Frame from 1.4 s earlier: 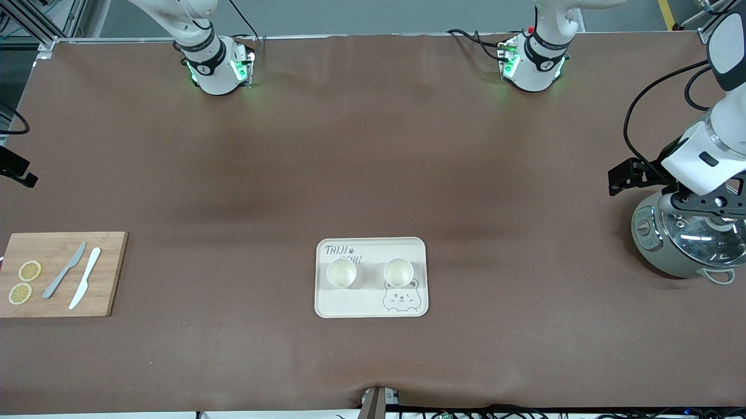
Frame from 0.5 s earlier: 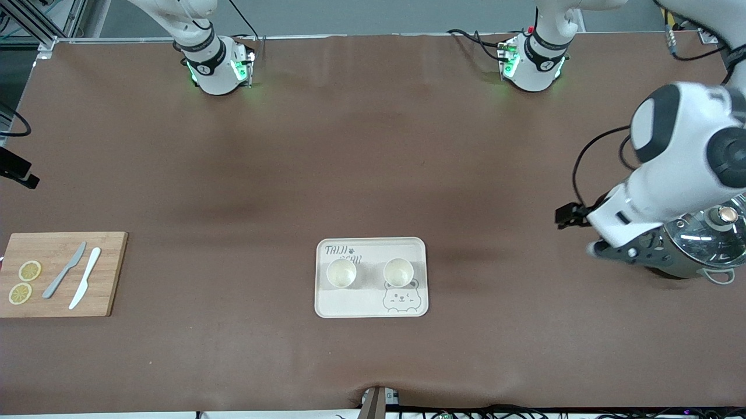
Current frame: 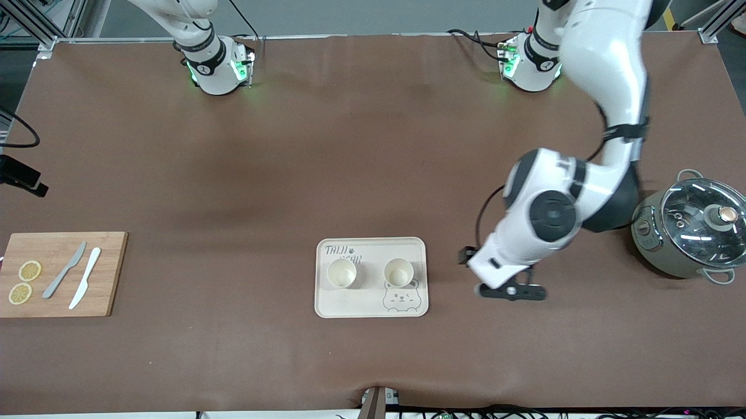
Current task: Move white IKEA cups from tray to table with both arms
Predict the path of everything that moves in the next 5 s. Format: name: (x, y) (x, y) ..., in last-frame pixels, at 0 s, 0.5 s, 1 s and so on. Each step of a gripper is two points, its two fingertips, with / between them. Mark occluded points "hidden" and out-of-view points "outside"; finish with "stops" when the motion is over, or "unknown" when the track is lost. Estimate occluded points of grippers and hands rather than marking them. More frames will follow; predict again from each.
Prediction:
white cup: (399, 272) (399, 272) (399, 272) (398, 274) (402, 275) (420, 267) (488, 228) (540, 196) (539, 190) (541, 195) (551, 208)
robot's left gripper: (467, 264)/(505, 266) (406, 277)/(440, 278) (394, 281)/(427, 283) (396, 281)/(414, 279) (405, 280)/(406, 280) (423, 268)/(425, 267) (501, 227)/(503, 226) (558, 199)/(559, 199) (546, 190)/(548, 190) (552, 199)/(553, 199) (560, 212)/(561, 212)
robot's right gripper: outside/(45, 194) (11, 200)/(54, 202) (92, 239)/(129, 239) (176, 245)/(210, 252) (239, 246)/(272, 258) (274, 254)/(306, 268) (294, 254)/(324, 268) (305, 258)/(335, 270) (308, 258)/(338, 271) (317, 260)/(345, 271) (315, 261)/(344, 272)

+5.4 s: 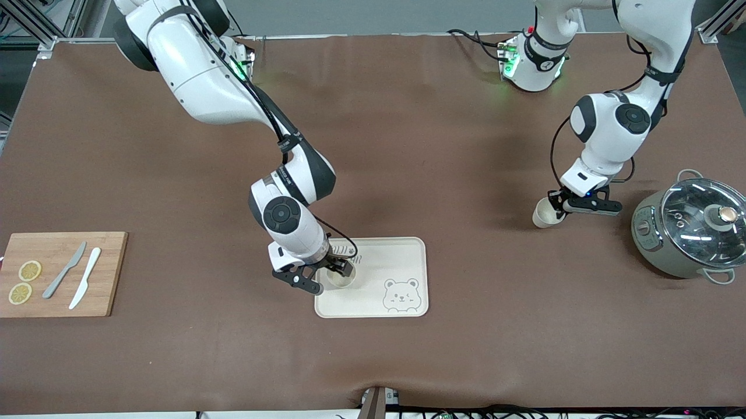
white cup: (342, 272) (342, 272) (342, 272) (320, 273) (295, 275) (217, 276) (167, 274) (150, 280) (165, 285) (177, 286) (179, 286)
robot's left gripper: (558, 217)/(561, 218) (551, 219)/(574, 221) (551, 213)/(582, 217) (558, 208)/(589, 213) (581, 206)/(616, 210) (587, 250)/(624, 252) (577, 258)/(618, 264) (615, 207)/(663, 215) (630, 178)/(679, 185) (637, 178)/(688, 186) (631, 158)/(683, 165)
robot's right gripper: (316, 262)/(343, 273) (324, 266)/(337, 272) (331, 269)/(332, 270) (330, 270)/(331, 270) (284, 271)/(285, 272) (201, 275)/(202, 276) (151, 276)/(153, 275) (138, 285)/(139, 284) (154, 288)/(155, 288) (166, 291)/(167, 291) (168, 291)/(169, 290)

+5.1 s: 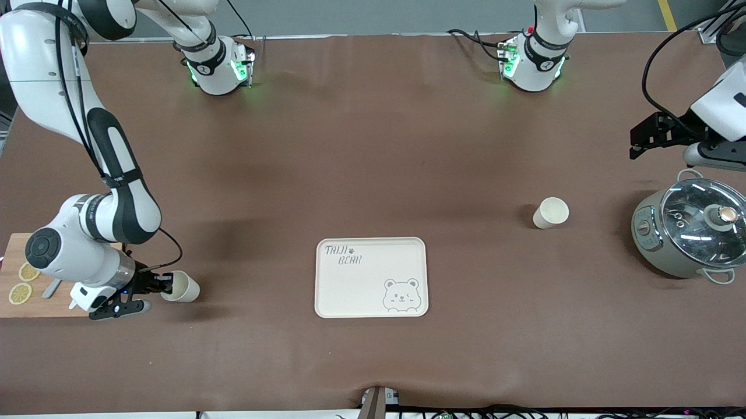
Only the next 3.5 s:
robot's right gripper: (168, 290)/(169, 290) (165, 291)/(173, 290) (136, 291)/(168, 285) (96, 261)/(137, 258) (32, 210)/(80, 211) (24, 206)/(73, 206) (1, 201)/(53, 202) (1, 201)/(53, 203)

